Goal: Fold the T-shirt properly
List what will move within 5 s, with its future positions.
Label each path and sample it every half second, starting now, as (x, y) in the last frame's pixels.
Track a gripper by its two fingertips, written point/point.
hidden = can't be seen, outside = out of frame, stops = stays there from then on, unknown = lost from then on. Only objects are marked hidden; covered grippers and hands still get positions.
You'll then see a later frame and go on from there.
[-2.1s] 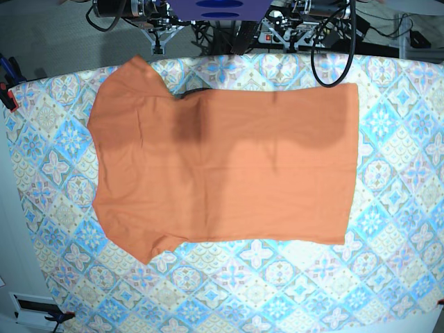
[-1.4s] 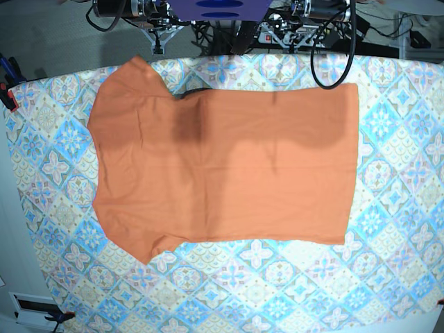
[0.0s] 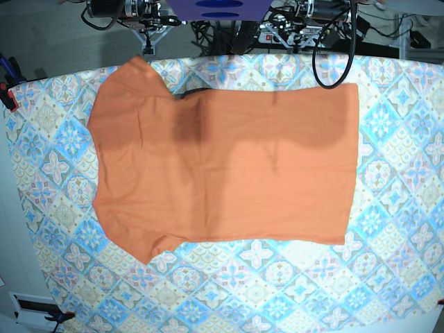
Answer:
robot's left gripper: (274, 35)/(273, 35) (283, 20)/(282, 20) (298, 7)/(297, 6) (298, 5)/(298, 5) (310, 6)/(309, 6) (317, 15)/(317, 15) (323, 41)/(322, 41) (325, 37)/(324, 37) (329, 71)/(328, 71) stops
robot's right gripper: (152, 21)/(151, 21) (147, 9)/(147, 9) outside outside outside outside (85, 3)/(85, 3) (68, 10)/(67, 10) (60, 30)/(59, 29) (60, 34)/(59, 34) (63, 41)/(62, 40)

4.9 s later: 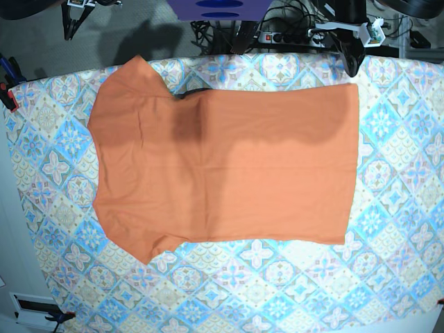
robot's left gripper: (327, 72)/(326, 73) (334, 78)/(334, 78) (326, 94)/(326, 94) (341, 110)/(340, 110) (355, 117)/(354, 116) (360, 111)/(359, 111) (348, 104)/(348, 104) (364, 83)/(363, 83) (347, 90)/(346, 90) (341, 88)/(340, 88) (341, 88)/(340, 88)
robot's right gripper: (65, 37)/(65, 36) (67, 55)/(66, 55) (87, 74)/(86, 74) (86, 89)/(85, 89) (113, 87)/(112, 87) (129, 93)/(108, 90) (107, 109)/(89, 104) (108, 102)/(89, 98) (111, 99)/(92, 94) (109, 101)/(92, 95) (116, 93)/(101, 86)

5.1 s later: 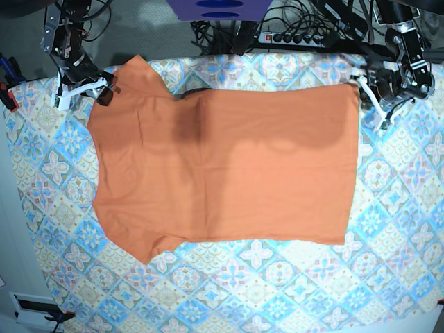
orange T-shirt: (217, 163) (217, 163) (217, 163) (217, 163) (217, 163) (217, 163) (215, 162) (214, 160) (211, 156) stops
robot's left gripper: (341, 88)/(340, 88) (341, 88)/(341, 88) (343, 89)/(342, 88) (342, 88)/(341, 88) (336, 87)/(335, 87) (335, 87)/(334, 86) (330, 76)/(330, 76) (348, 82)/(347, 82) (342, 80)/(340, 79) (344, 75)/(335, 70) (336, 73)/(327, 67)
robot's right gripper: (116, 93)/(101, 87) (112, 90)/(99, 83) (130, 82)/(114, 77) (134, 89)/(118, 84) (135, 95)/(121, 91) (127, 89)/(124, 88) (118, 93)/(117, 93) (108, 94)/(107, 94) stops

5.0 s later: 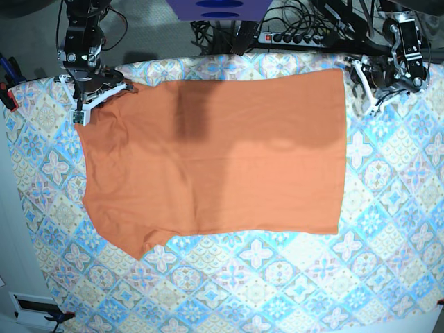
robot's left gripper: (336, 73)/(327, 67) (330, 72)/(321, 67) (324, 67)/(315, 62) (329, 67)/(321, 62) (320, 65)/(312, 60) (307, 66)/(299, 61) (289, 64)/(289, 64) (315, 73)/(315, 73) (319, 77)/(313, 73) (327, 70)/(313, 62) (304, 59)/(299, 56)

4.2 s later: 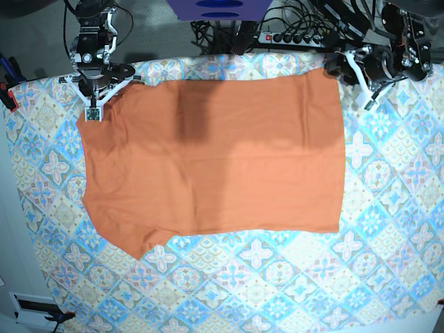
orange T-shirt: (210, 156) (210, 156) (210, 156) (210, 156) (211, 156) (211, 156) (211, 156) (211, 156) (210, 158) (211, 161) (213, 169)
robot's left gripper: (323, 71)/(310, 63) (319, 59)/(311, 56) (288, 56)/(283, 53) (303, 65)/(303, 65) (312, 65)/(297, 57) (319, 68)/(306, 61) (318, 69)/(304, 63) (293, 65)/(282, 58) (295, 62)/(294, 62) (314, 78)/(313, 78) (326, 92)/(326, 91)
robot's right gripper: (112, 89)/(106, 89) (113, 89)/(106, 89) (114, 89)/(107, 89) (113, 88)/(106, 88) (113, 88)/(106, 88) (113, 88)/(106, 88) (113, 88)/(106, 88) (113, 88)/(106, 88) (110, 88)/(109, 88) (107, 100)/(106, 100) (103, 114)/(102, 114)

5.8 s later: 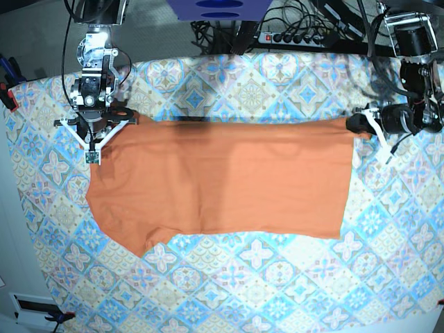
robot's left gripper: (331, 116)/(330, 116) (324, 122)/(323, 121) (327, 123)/(324, 122) (333, 126)/(319, 120) (334, 134)/(320, 127) (344, 121)/(329, 113) (348, 124)/(333, 116) (348, 121)/(333, 113) (348, 121)/(333, 113) (348, 121)/(333, 113) (348, 126)/(333, 119)
robot's right gripper: (101, 131)/(100, 131) (104, 135)/(103, 135) (109, 136)/(97, 136) (112, 155)/(100, 156) (95, 173)/(81, 173) (89, 151)/(76, 150) (79, 142)/(66, 140) (92, 137)/(71, 137) (77, 138)/(56, 137) (97, 129)/(79, 128) (101, 138)/(82, 138)

